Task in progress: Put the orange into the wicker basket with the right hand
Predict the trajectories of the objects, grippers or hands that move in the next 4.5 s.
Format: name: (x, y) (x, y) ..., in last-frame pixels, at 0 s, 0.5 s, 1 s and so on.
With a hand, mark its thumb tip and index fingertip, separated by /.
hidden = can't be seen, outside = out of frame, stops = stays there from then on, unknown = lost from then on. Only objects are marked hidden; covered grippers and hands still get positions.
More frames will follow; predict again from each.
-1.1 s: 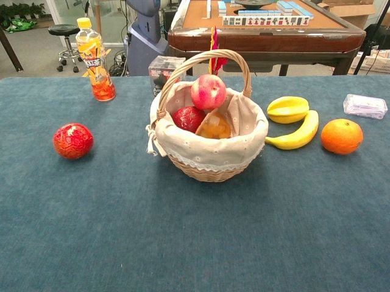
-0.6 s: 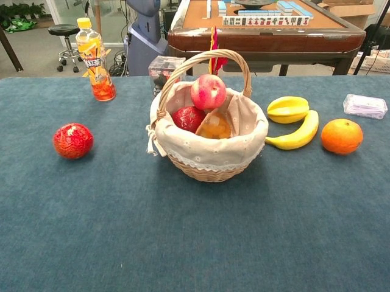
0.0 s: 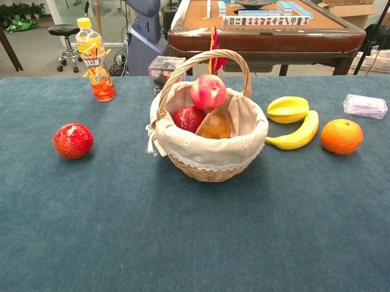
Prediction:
orange: (342, 136) (342, 136) (342, 136) (341, 134) (336, 110) (309, 85) (256, 112) (209, 149) (199, 145) (199, 145)
right robot hand: outside (381, 136)/(357, 87) (364, 147)/(333, 102) (351, 148)/(325, 113) (344, 123)/(320, 92) (321, 101)/(291, 62) (280, 109)/(250, 68) (273, 109)/(239, 61) (318, 101)/(283, 50) outside

